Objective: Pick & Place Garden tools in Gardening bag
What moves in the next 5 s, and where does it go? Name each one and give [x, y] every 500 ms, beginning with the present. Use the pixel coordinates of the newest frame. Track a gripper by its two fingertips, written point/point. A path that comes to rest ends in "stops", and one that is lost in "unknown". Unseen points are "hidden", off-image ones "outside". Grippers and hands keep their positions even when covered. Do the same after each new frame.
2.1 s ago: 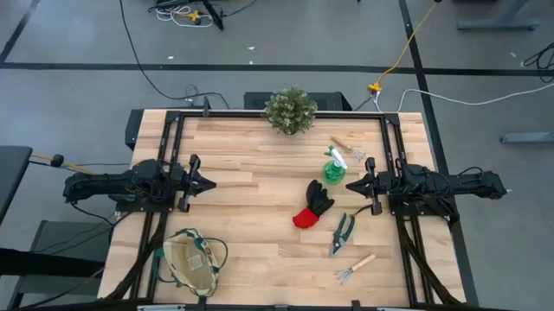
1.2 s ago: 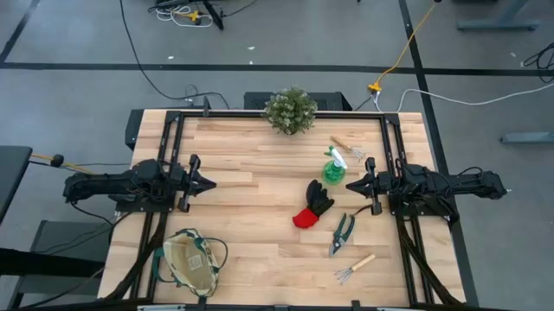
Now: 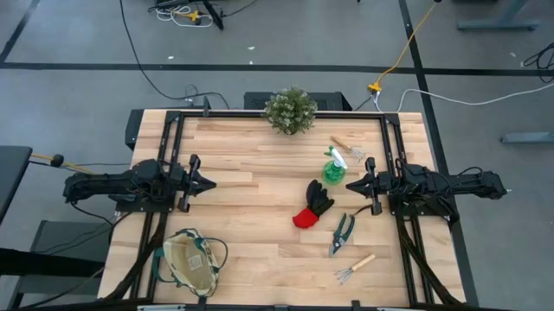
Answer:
robot's left gripper: [216, 185]/[216, 187] [216, 185]/[216, 187] [216, 185]/[216, 187] [216, 185]/[216, 187] [216, 185]/[216, 187] [216, 185]/[216, 187] [216, 185]/[216, 187] [216, 185]/[216, 187] [216, 185]/[216, 187] [215, 180]/[215, 182] [207, 173]/[206, 175]
robot's right gripper: [346, 188]/[345, 187] [346, 188]/[345, 187] [346, 188]/[345, 187] [346, 188]/[345, 187] [346, 188]/[345, 187] [346, 187]/[346, 185] [346, 181]/[346, 180] [349, 175]/[349, 173] [355, 166]/[355, 165] [355, 159]/[355, 158] [353, 154]/[354, 153]

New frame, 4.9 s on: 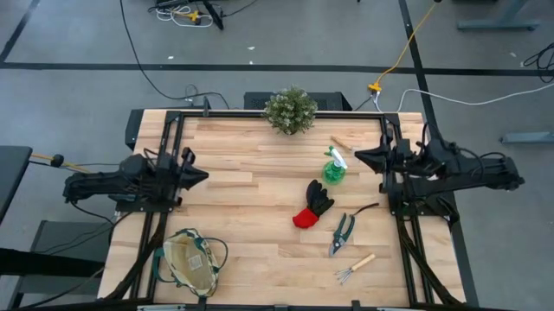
robot's left gripper: [208, 174]/[208, 176] [209, 168]/[209, 169] [213, 157]/[213, 157] stops
robot's right gripper: [353, 155]/[353, 154] [357, 148]/[357, 147] [360, 143]/[360, 141] [368, 136]/[368, 134] [366, 131]/[366, 129] [355, 141]/[355, 140] [351, 148]/[351, 147] [357, 155]/[358, 153] [355, 164]/[359, 156] [346, 174]/[350, 167] [340, 174]/[345, 167]

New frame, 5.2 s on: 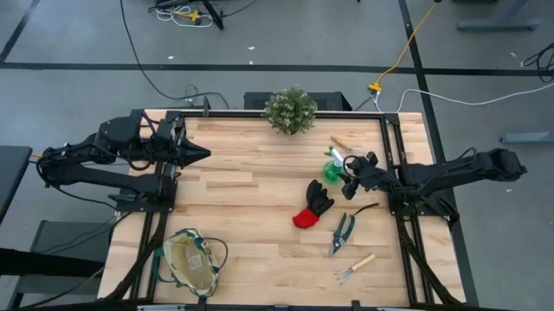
green spray bottle: [334, 168] [334, 168] [334, 168] [334, 168] [334, 168] [334, 168] [334, 168] [334, 167] [333, 164] [329, 150] [325, 137]
robot's right gripper: [337, 174]/[343, 165] [336, 171]/[345, 160] [333, 173]/[341, 162] [338, 167]/[348, 155] [337, 161]/[347, 151] [331, 160]/[340, 149] [330, 160]/[338, 151] [332, 158]/[336, 154] [333, 157]/[334, 155] [330, 142]/[332, 140] [333, 126]/[334, 124]

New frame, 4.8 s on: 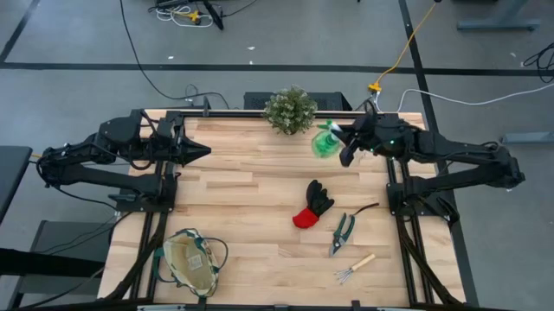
green spray bottle: [326, 141] [324, 130] [314, 118] [297, 133] [282, 139] [277, 139] stops
robot's left gripper: [211, 150]/[211, 151] [211, 150]/[211, 151] [211, 150]/[211, 151] [211, 150]/[211, 151] [211, 150]/[211, 151] [213, 149]/[213, 150] [232, 143]/[232, 144] [250, 137]/[253, 147] [263, 135]/[268, 150] [276, 133]/[281, 148] [276, 129]/[282, 144]
robot's right gripper: [332, 130]/[333, 127] [333, 118]/[334, 116] [323, 106]/[325, 104] [305, 119]/[307, 117] [288, 124]/[290, 122] [281, 129]/[283, 128] [282, 126]/[284, 124] stops

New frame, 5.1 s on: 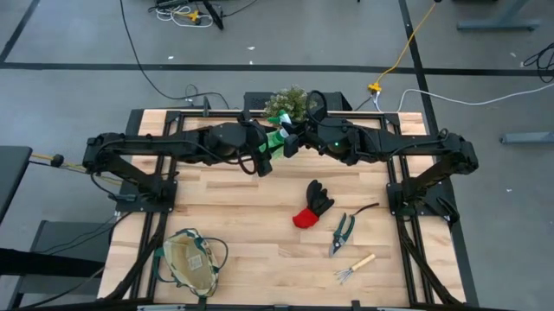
green spray bottle: [274, 140] [274, 139] [274, 138] [274, 138] [274, 138] [274, 138] [273, 138] [272, 136] [267, 137] [254, 143] [242, 151]
robot's left gripper: [276, 129]/[282, 144] [279, 129]/[285, 144] [281, 126]/[287, 141] [282, 126]/[288, 140] [283, 128]/[288, 138] [283, 128]/[287, 137] [283, 129]/[287, 138] [281, 127]/[285, 136] [272, 126]/[277, 135] [260, 134]/[264, 144] [250, 143]/[253, 153]
robot's right gripper: [283, 123]/[285, 122] [282, 123]/[285, 121] [282, 122]/[285, 120] [283, 121]/[285, 120] [283, 122]/[285, 120] [283, 122]/[285, 120] [281, 123]/[286, 120] [279, 127]/[288, 120] [293, 120]/[303, 112] stops

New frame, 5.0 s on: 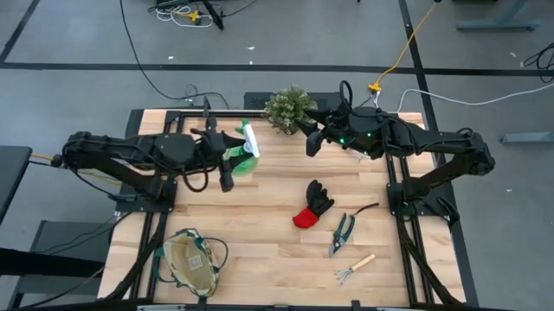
green spray bottle: [242, 151] [236, 166] [231, 177] [226, 189] [220, 204] [212, 217] [197, 220] [179, 237] [172, 246] [185, 260] [192, 265]
robot's left gripper: [250, 143]/[253, 153] [246, 159]/[248, 169] [241, 169]/[242, 179] [238, 181]/[238, 191] [233, 201]/[232, 212] [227, 210]/[225, 221] [210, 216]/[206, 227] [188, 237]/[178, 247] [176, 252]/[163, 260] [191, 269]/[179, 277] [201, 270]/[190, 277]
robot's right gripper: [295, 120]/[304, 111] [295, 120]/[304, 111] [295, 120]/[304, 111] [295, 120]/[304, 111] [295, 120]/[304, 111] [295, 120]/[304, 111] [295, 122]/[304, 113] [296, 123]/[305, 114] [296, 122]/[305, 114] [294, 126]/[303, 117] [290, 142]/[295, 131]

